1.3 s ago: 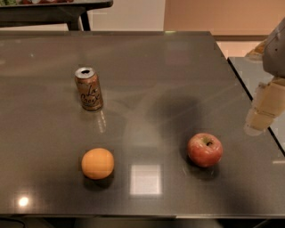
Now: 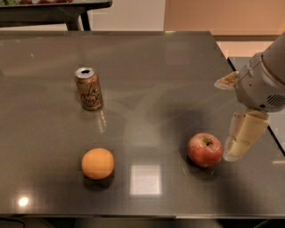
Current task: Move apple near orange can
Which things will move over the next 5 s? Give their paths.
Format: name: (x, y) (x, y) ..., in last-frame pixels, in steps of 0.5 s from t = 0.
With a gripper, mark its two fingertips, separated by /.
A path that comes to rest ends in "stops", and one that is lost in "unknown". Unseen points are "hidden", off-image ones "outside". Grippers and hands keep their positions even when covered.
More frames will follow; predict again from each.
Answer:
red apple: (205, 150) (205, 150) (205, 150) (205, 150) (204, 149) (199, 142) (188, 126) (174, 112) (155, 105) (140, 106) (126, 107)
robot gripper: (229, 159)/(215, 85) (226, 169)/(210, 96) (222, 179)/(206, 106) (216, 183)/(201, 117) (208, 173)/(197, 126) (200, 160)/(192, 126) (188, 142)/(182, 111) (174, 127)/(168, 98) (154, 118)/(149, 91) (140, 120)/(135, 93) (125, 121)/(121, 95)

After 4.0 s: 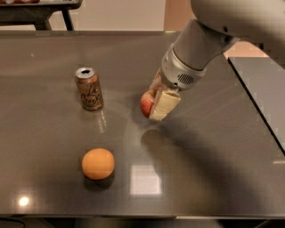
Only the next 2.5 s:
red apple: (155, 105) (140, 106) (126, 107) (116, 108) (116, 106) (115, 104)
robot gripper: (154, 118)/(149, 91) (140, 120)/(135, 93) (125, 121)/(121, 95) (116, 121)/(111, 95) (115, 120)/(111, 94) (115, 118)/(110, 93)

